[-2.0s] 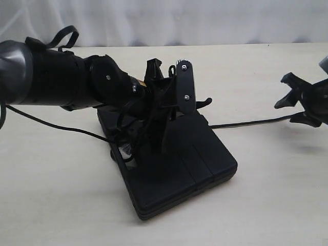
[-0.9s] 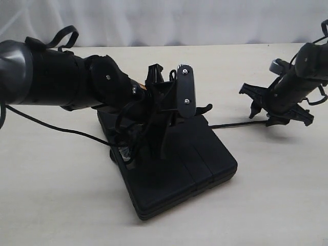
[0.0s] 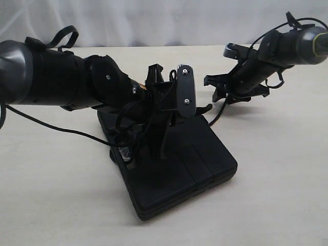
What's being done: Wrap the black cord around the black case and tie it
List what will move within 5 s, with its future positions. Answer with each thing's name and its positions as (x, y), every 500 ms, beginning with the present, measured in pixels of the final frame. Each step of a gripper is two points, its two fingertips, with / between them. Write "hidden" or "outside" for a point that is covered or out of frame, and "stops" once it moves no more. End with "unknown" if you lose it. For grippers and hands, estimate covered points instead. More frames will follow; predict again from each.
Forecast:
black cord: (195, 111) (192, 108) (186, 105) (177, 99) (171, 97) (167, 95) (164, 96) (163, 98) (165, 100) stops
robot's left gripper: (181, 118)/(181, 119) (181, 118)/(181, 119) (180, 117)/(180, 118) (172, 98)/(173, 99) (149, 72)/(150, 73) (150, 68)/(150, 68) (130, 60)/(131, 60) (136, 69)/(136, 69) (158, 85)/(158, 86) (177, 89)/(179, 96) (177, 67)/(183, 96)
robot's right gripper: (212, 104)/(227, 107) (221, 112)/(223, 112) (219, 105)/(221, 105) (215, 101)/(216, 100) (213, 99)/(215, 97) (208, 97)/(209, 96) (206, 97)/(207, 96) (195, 99)/(197, 97) (195, 98)/(196, 97) (196, 99)/(197, 97) (201, 95)/(203, 93)

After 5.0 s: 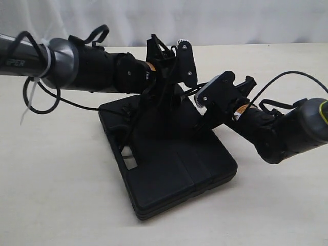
black case: (166, 151) (166, 151) (166, 151) (166, 151) (161, 150) (141, 147) stops
black cord: (167, 99) (165, 97) (168, 97) (169, 96) (169, 93) (162, 86) (162, 88) (164, 98) (165, 102) (168, 100) (175, 99)
robot's left gripper: (177, 67)/(183, 96) (156, 44)/(175, 66) (176, 60)/(193, 64) (191, 63)/(192, 63) (195, 41)/(196, 42) (197, 15)/(198, 16) (197, 17)/(198, 18) (198, 21)/(199, 22) (199, 23)/(199, 24) (199, 26)/(200, 27) (202, 41)/(203, 43)
robot's right gripper: (201, 95)/(203, 93) (198, 95)/(200, 93) (198, 95)/(200, 93) (198, 94)/(200, 93) (204, 87)/(218, 77) (204, 75)/(220, 67) (190, 63)/(206, 58) (177, 74)/(191, 71) (176, 91)/(189, 87) (180, 65)/(184, 64) (187, 68)/(189, 67)

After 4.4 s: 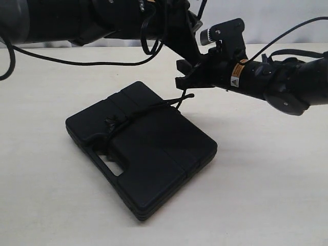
black case: (141, 147) (143, 148) (145, 148) (153, 150) (152, 152) (153, 152) (152, 153) (150, 154) (160, 154) (172, 155) (174, 155)
black cord: (166, 100) (174, 99) (181, 98) (187, 97) (192, 96) (199, 103) (200, 104) (200, 103) (203, 105) (206, 108) (207, 110)
robot's left gripper: (199, 23)/(199, 24) (202, 41)/(202, 42) (190, 58)/(197, 80) (176, 94)/(176, 113) (152, 115)/(152, 116) (151, 116)/(151, 117) (142, 120)/(142, 121) (140, 124)/(140, 125) (136, 109)/(139, 117) (130, 119)/(130, 120) (173, 82)/(173, 82)
robot's right gripper: (177, 65)/(186, 61) (183, 70)/(185, 69) (211, 67)/(213, 67) (202, 58)/(203, 58) (227, 55)/(229, 55) (247, 88)/(249, 89) (247, 81)/(249, 82) (249, 78)/(250, 78) (233, 52)/(235, 51) (234, 35)/(235, 35) (232, 39)/(233, 38)

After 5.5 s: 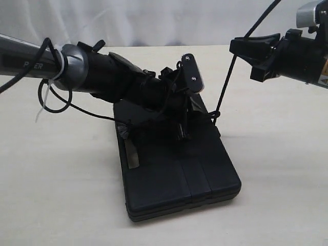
black cord: (208, 111) (214, 113) (217, 113) (215, 115) (212, 118) (180, 122) (166, 144) (162, 153) stops
robot's left gripper: (202, 111)/(202, 111) (188, 123)/(188, 123) (181, 126)/(181, 126) (175, 120)/(175, 120) (166, 102)/(166, 102) (146, 89)/(146, 89) (146, 89)/(146, 89) (146, 89)/(146, 89) (144, 70)/(144, 70) (129, 111)/(129, 111) (133, 196)/(133, 196)
robot's right gripper: (232, 42)/(233, 41) (247, 47)/(249, 47) (254, 67)/(256, 68) (244, 62)/(246, 62) (211, 86)/(212, 84) (173, 137)/(173, 135) (165, 147)/(169, 128) (157, 142)/(160, 123) (192, 87)/(194, 86) (200, 111)/(201, 110) (195, 136)/(206, 130)

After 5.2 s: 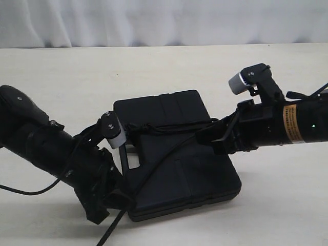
black cord: (164, 154) (164, 154) (164, 153) (171, 139) (184, 118) (197, 119) (206, 120) (210, 117) (216, 114) (220, 117) (222, 121)
robot's left gripper: (129, 193)/(132, 206) (118, 199)/(124, 216) (130, 216)/(132, 223) (141, 181)/(141, 182) (204, 73)/(204, 74) (256, 70)/(264, 91) (276, 107)/(277, 136) (231, 113)/(232, 139) (214, 114)/(214, 141) (185, 115)/(191, 137) (188, 114)/(195, 136)
robot's right gripper: (195, 136)/(206, 130) (195, 136)/(206, 130) (195, 136)/(206, 130) (202, 122)/(214, 115) (235, 94)/(251, 89) (279, 94)/(299, 91) (280, 99)/(300, 95) (303, 96)/(325, 96) (311, 105)/outside (280, 48)/(297, 50) (255, 127)/(270, 128)

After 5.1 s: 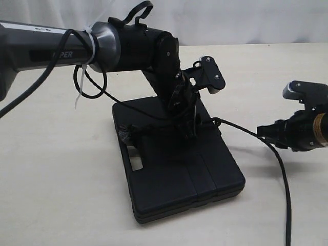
black cord: (222, 122) (222, 122) (222, 122) (222, 122) (222, 122) (226, 122) (227, 122) (227, 122) (227, 122) (228, 120) (228, 117)
robot's right gripper: (262, 136)/(278, 137) (256, 104)/(271, 104) (238, 80)/(254, 81) (308, 103)/outside (259, 149)/(276, 142) (282, 147)/(284, 145) (264, 130)/(274, 121) (268, 150)/(278, 136) (287, 142)/(287, 140) (286, 118)/(287, 116) (269, 121)/(270, 97)

